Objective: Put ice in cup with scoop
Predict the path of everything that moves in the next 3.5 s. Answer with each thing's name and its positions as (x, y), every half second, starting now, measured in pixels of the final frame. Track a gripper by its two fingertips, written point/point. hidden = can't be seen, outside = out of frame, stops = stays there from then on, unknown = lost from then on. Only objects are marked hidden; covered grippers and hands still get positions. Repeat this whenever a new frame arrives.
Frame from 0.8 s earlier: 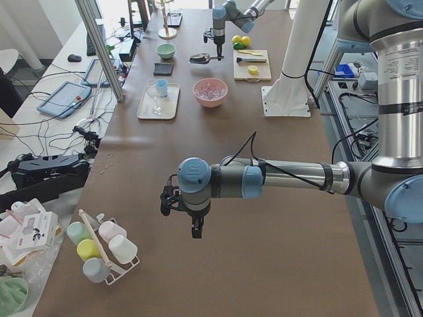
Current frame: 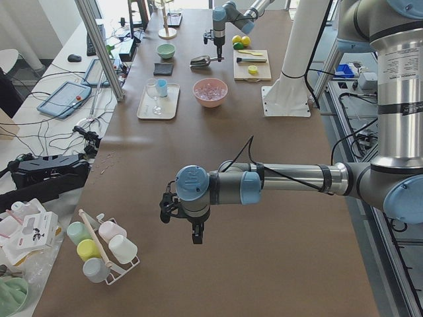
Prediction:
robot's right gripper: (219, 63)/(219, 61) (220, 64)/(220, 59) (219, 60)/(219, 52) (215, 44)/(215, 36) (216, 24)/(215, 17) (220, 9)/(219, 3) stops

